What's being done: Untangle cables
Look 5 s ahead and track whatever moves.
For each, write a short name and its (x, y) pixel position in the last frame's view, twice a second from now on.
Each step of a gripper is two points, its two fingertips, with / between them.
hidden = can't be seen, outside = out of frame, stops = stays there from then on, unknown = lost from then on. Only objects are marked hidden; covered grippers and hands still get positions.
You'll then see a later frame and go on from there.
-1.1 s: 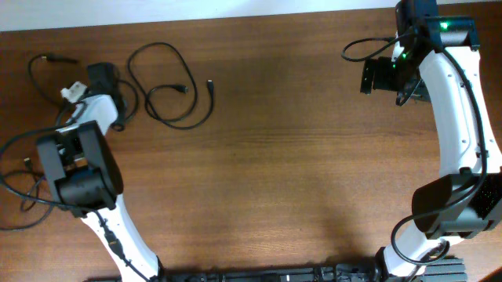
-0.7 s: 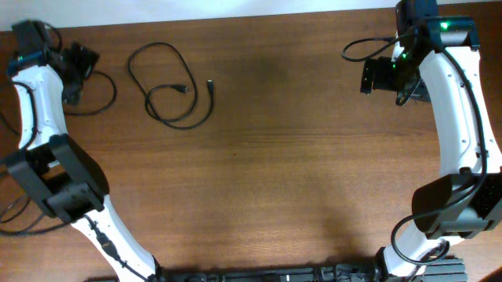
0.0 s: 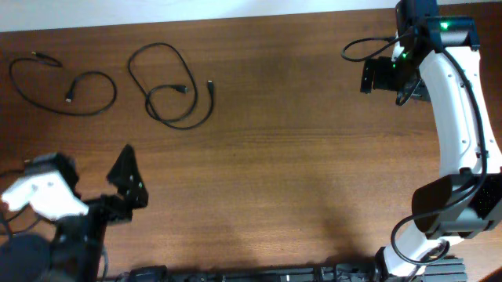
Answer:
robot's left gripper: (85, 152)/(140, 143) (106, 278)/(156, 263) outside (96, 280)/(148, 273) (116, 180)/(158, 171) (138, 166)/(180, 168) stops
robot's right gripper: (367, 88)/(410, 95) (367, 88)/(410, 95) (367, 88)/(410, 95) (367, 88)/(410, 95) (367, 89)/(410, 95) (367, 89)/(410, 95) (367, 88)/(410, 95) (367, 88)/(410, 94) (440, 115)/outside (463, 153)/outside (443, 204)/outside

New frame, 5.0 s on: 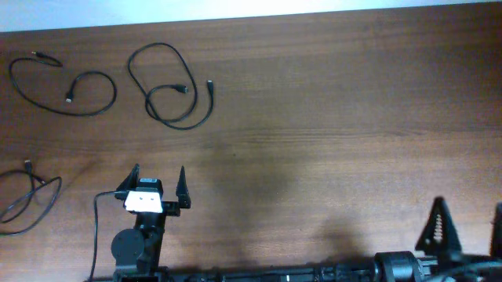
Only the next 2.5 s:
robot's right gripper: (440, 199)/(498, 205) (388, 144)/(430, 152) (374, 149)/(412, 155) (370, 151)/(412, 153) (363, 152)/(406, 152) (363, 152)/(406, 152)

